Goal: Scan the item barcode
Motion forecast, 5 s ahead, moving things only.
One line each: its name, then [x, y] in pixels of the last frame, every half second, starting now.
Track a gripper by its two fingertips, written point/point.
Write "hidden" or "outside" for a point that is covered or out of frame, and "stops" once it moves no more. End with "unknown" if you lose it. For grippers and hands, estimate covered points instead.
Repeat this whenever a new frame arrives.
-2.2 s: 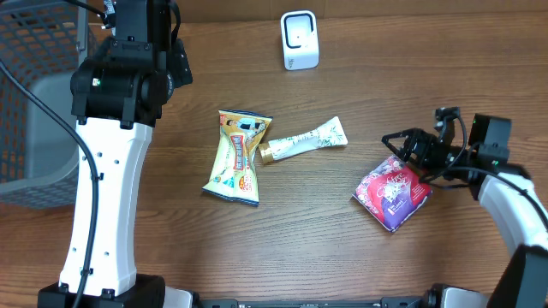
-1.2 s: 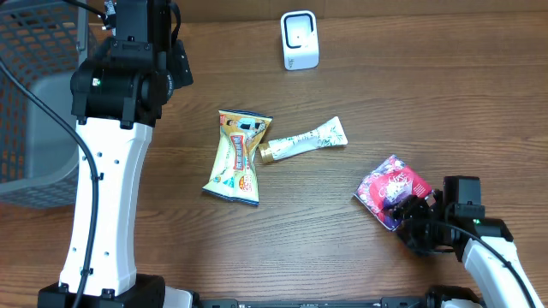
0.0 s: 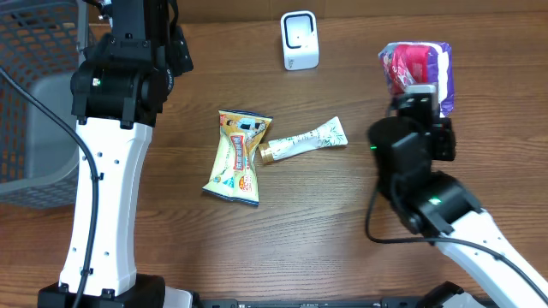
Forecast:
purple and pink pack: [417, 78] [396, 106] [366, 128] [355, 137] stops
robot's left gripper: [110, 60]/[165, 45] [123, 59]/[174, 44] [135, 66]/[185, 53] [135, 68]/[185, 55] [135, 73]/[185, 61] [135, 72]/[185, 60] [135, 72]/[185, 60] [135, 71]/[185, 59] [136, 74]/[185, 62] [135, 78]/[186, 68] [138, 83]/[188, 74]
robot's right gripper: [437, 111]/[437, 111] [409, 126]/[409, 126] [362, 155]/[361, 148] [287, 187]/[293, 175] [281, 159]/[304, 154] [375, 63]/[407, 69] [482, 45]/[508, 22] [546, 121]/outside [446, 70]/[490, 66] [411, 77]/[430, 104] [399, 133]/[408, 163]

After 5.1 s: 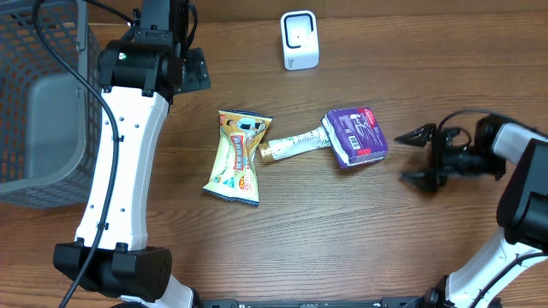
purple and pink pack: [355, 137] [355, 137] [355, 137] [357, 136] [360, 134] [364, 137] [370, 132] [376, 127] [377, 133] [388, 126] [411, 95]
robot's left gripper: [140, 84]/[190, 74] [145, 92]/[195, 83] [145, 94]/[195, 85] stops
robot's right gripper: [394, 142]/[400, 175] [393, 141]/[383, 174] [367, 143]/[361, 176] [365, 133]/[358, 166] [385, 127]/[378, 158] [386, 144]/[386, 150] [389, 146]/[389, 147] [401, 124]/[402, 125] [401, 133]/[401, 134] [413, 127]/[413, 129] [438, 92]/[438, 92]

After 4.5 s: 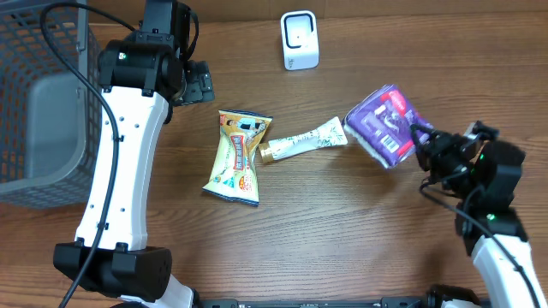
purple and pink pack: [388, 126] [411, 95] [398, 54] [385, 13] [347, 3] [302, 2] [291, 5] [298, 5] [347, 15] [478, 74] [509, 127]
robot's right gripper: [413, 127]/[413, 129] [438, 92]/[438, 92] [389, 44]/[391, 44] outside [304, 6]/[305, 4] [287, 2]/[288, 1] [282, 15]/[283, 14] [285, 14]/[286, 12] outside [479, 72]/[481, 71] outside

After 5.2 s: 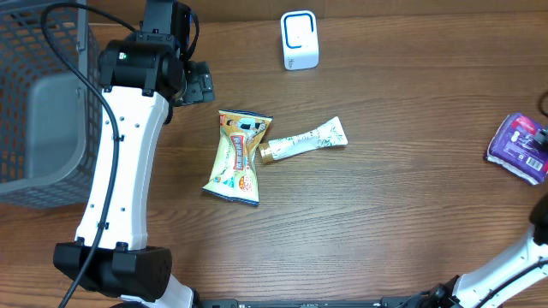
white tube with gold cap: [306, 142] [306, 142] [306, 142] [306, 142] [302, 143] [298, 145] [292, 139] [295, 126] [298, 113] [296, 98] [294, 81]
robot's right gripper: outside outside [341, 91]/[368, 112] [302, 117]/[323, 136] [299, 131]/[314, 146] [303, 140]/[304, 141] [288, 143]/[288, 143] [305, 120]/[305, 120] [304, 115]/[304, 115] [299, 77]/[299, 77] [298, 66]/[298, 66]

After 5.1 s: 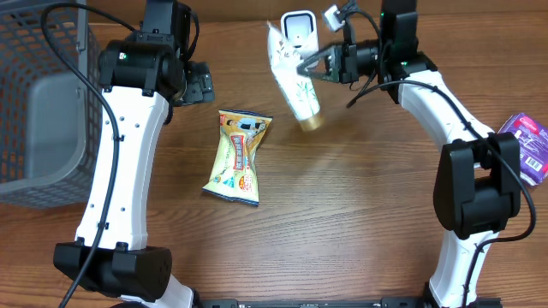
white tube with gold cap: [294, 77] [290, 117] [287, 157] [285, 164] [285, 164] [285, 164] [285, 164] [286, 162] [288, 159] [300, 128] [310, 89]
robot's right gripper: [297, 72]/[297, 72] [285, 142]/[285, 142] [290, 161]/[290, 161] [296, 133]/[323, 139] [297, 131]/[334, 114] [269, 151]/[300, 128] [263, 167]/[292, 143] [274, 168]/[286, 160] [277, 166]/[283, 164] [287, 128]/[290, 130] [298, 78]/[299, 78]

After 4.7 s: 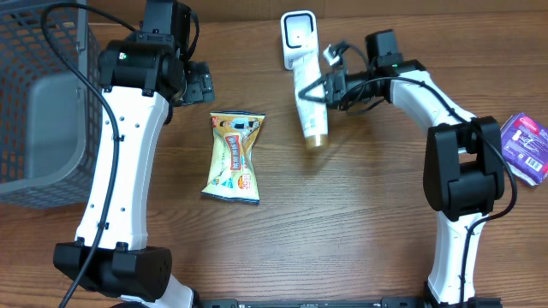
white tube with gold cap: [311, 99] [309, 83] [310, 50] hidden hidden [291, 19] [287, 21] [318, 26] [358, 32] [397, 38] [529, 114]
robot's right gripper: [299, 99]/[300, 100] [298, 76]/[298, 76] [297, 51]/[298, 50] [301, 16]/[306, 13] outside [288, 15]/[290, 10] [282, 19]/[283, 15] [278, 21]/[279, 17] [291, 17]/[291, 13] [398, 37]/[403, 34] outside

